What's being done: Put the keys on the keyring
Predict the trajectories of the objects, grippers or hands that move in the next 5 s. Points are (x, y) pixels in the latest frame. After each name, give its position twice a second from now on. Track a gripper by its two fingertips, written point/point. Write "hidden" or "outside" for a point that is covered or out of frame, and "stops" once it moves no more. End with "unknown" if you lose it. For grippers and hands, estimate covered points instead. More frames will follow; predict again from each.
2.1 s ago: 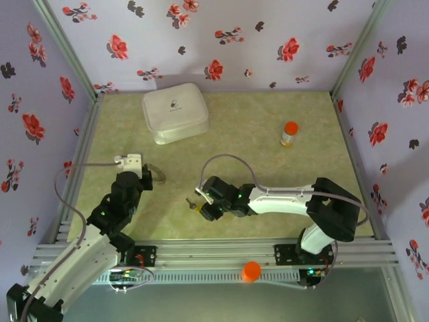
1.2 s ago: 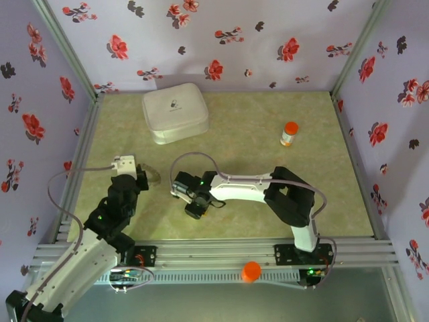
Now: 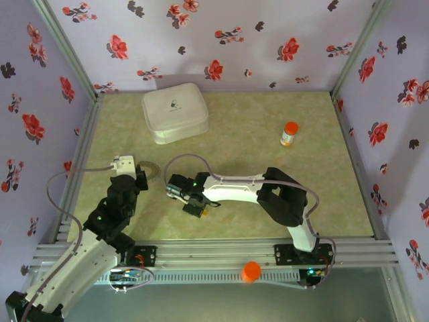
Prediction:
large metal keyring with clips: (147, 171) (147, 172) (155, 174) (163, 176) (169, 178) (170, 180) (169, 179) (170, 178) (178, 182) (194, 192) (198, 197)
robot's left gripper: (134, 163)/(134, 163) (134, 163)/(134, 163) (138, 164)/(138, 164) (161, 166)/(161, 166) (160, 166)/(160, 166) (160, 166)/(160, 166) (159, 166)/(159, 166) (159, 165)/(159, 165) (170, 168)/(170, 168) (187, 176)/(187, 176) (193, 183)/(193, 183)
robot's right gripper: (196, 207)/(197, 205) (197, 206)/(197, 206) (199, 205)/(200, 205) (207, 203)/(207, 203) (214, 207)/(214, 207) (215, 207)/(216, 205) (216, 206)/(216, 205) (215, 205)/(215, 205) (214, 192)/(214, 191) (213, 182)/(213, 182) (208, 184)/(208, 184)

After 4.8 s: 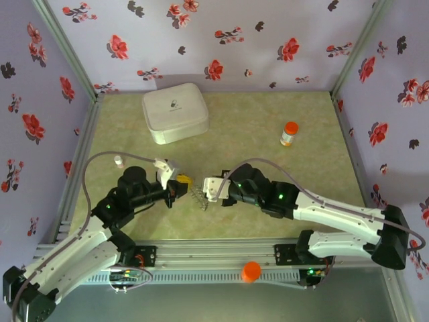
robot's left gripper: (192, 181)/(192, 181) (196, 187)/(196, 187) stops

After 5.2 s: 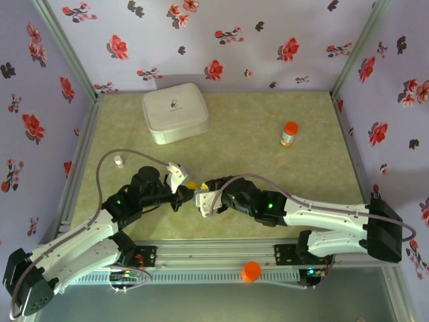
key with green head: (199, 187) (199, 187) (198, 187) (195, 182) (194, 180) (194, 179) (194, 179) (194, 178) (195, 179) stops
robot's right gripper: (204, 186)/(204, 186) (204, 186)/(204, 186) (204, 186)/(204, 186) (205, 189)/(205, 189) (214, 181)/(214, 181) (211, 187)/(211, 187) (207, 187)/(207, 187) (206, 185)/(206, 185) (206, 180)/(206, 180) (205, 179)/(205, 179) (207, 182)/(212, 175)

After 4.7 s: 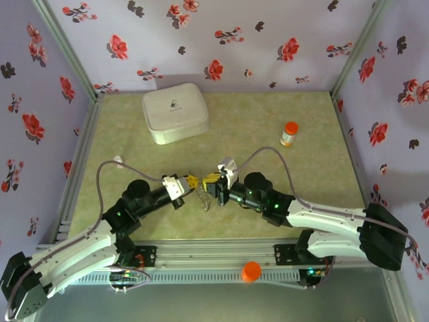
large metal keyring with clips: (204, 195) (203, 197) (206, 201) (206, 201) (202, 203) (207, 202) (207, 202) (203, 204) (203, 204) (206, 205) (208, 207)
key with green head: (196, 179) (200, 180) (196, 183) (194, 184) (196, 183) (198, 183) (202, 183) (202, 185) (203, 187) (204, 188) hidden
robot's left gripper: (198, 180)/(198, 180) (199, 184)/(199, 184) (201, 189)/(201, 189) (202, 190)/(202, 190) (202, 191)/(202, 191) (203, 188)/(203, 188) (203, 190)/(203, 190) (203, 191)/(203, 191) (203, 190)/(203, 190) (201, 187)/(203, 193) (204, 195)/(204, 195)
robot's right gripper: (204, 180)/(206, 178) (213, 186)/(218, 177) (210, 193)/(212, 186) (209, 193)/(210, 189) (209, 191)/(209, 191) (208, 193)/(209, 187) (208, 192)/(209, 184) (205, 194)/(205, 188) (205, 191)/(205, 191) (206, 191)/(206, 191) (207, 195)/(207, 193)

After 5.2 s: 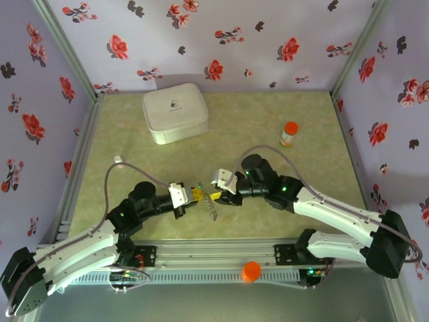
robot's right gripper: (212, 196)/(213, 186) (210, 196)/(211, 189) (210, 194)/(210, 194) (209, 196)/(210, 190) (206, 194)/(207, 191) (209, 195)/(209, 195) (211, 198)/(211, 198) (210, 200)/(210, 200) (213, 202)/(213, 195) stops

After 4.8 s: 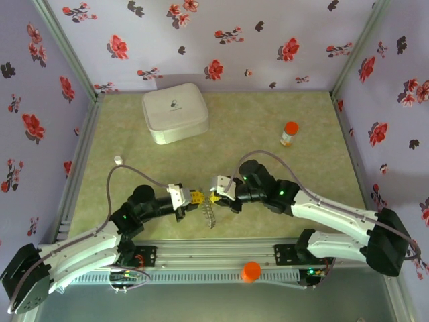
robot's left gripper: (205, 198)/(205, 198) (207, 196)/(207, 196) (208, 196)/(208, 196) (207, 193)/(209, 201) (211, 199)/(211, 199) (209, 196)/(209, 196) (209, 194)/(209, 194) (209, 194)/(209, 194) (207, 189)/(210, 196) (209, 192)/(210, 198) (209, 197)/(209, 197)
robot's right gripper: (212, 198)/(212, 197) (212, 199)/(213, 192) (210, 196)/(211, 195) (213, 196)/(213, 196) (214, 200)/(214, 199) (215, 195)/(216, 188) (214, 198)/(215, 191) (211, 195)/(212, 191) (212, 194)/(212, 194) stops

